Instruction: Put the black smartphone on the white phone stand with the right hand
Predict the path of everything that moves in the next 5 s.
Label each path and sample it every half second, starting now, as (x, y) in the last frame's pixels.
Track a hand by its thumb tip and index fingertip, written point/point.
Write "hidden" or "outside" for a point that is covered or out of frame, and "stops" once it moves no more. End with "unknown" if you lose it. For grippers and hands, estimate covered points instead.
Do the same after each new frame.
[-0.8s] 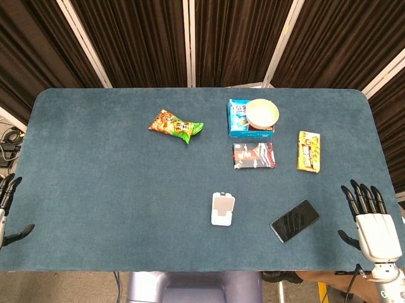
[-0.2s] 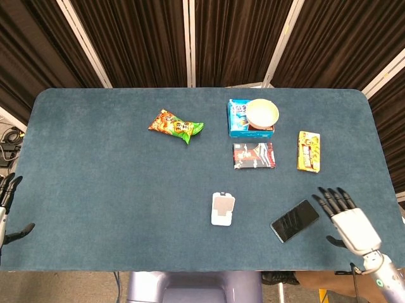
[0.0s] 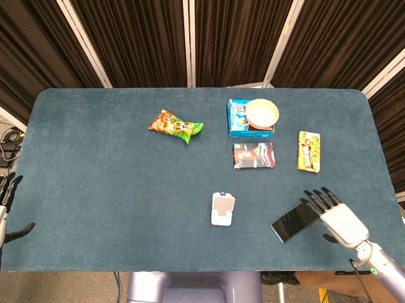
black smartphone: (295, 221) (295, 221) (295, 221) (294, 220) (290, 203) (278, 187) (246, 188) (236, 194) (229, 198) (227, 198) (225, 200)
left robot hand: (35, 223)/(23, 175) (36, 222)/(25, 175) (37, 222)/(26, 175) (37, 222)/(27, 175) (36, 222)/(25, 174) (34, 221)/(22, 174) (32, 219)/(18, 172) (31, 219)/(17, 171) stops
right robot hand: (323, 235)/(301, 199) (305, 235)/(275, 207) (302, 232)/(275, 208) (300, 229)/(280, 212) (297, 212)/(275, 200) (284, 195)/(259, 189) (259, 188)/(228, 179) (249, 194)/(217, 186) (242, 196)/(210, 190) (241, 197)/(208, 191) (239, 199)/(204, 193)

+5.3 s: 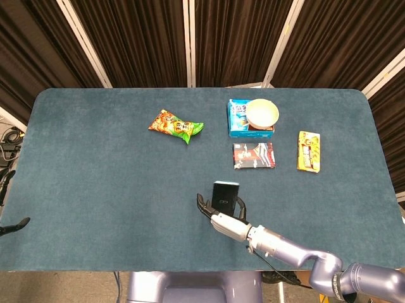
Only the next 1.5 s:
right robot hand: (237, 198)/(198, 194) (241, 196)/(205, 190) (248, 190)/(224, 181) (298, 195)/(283, 164)

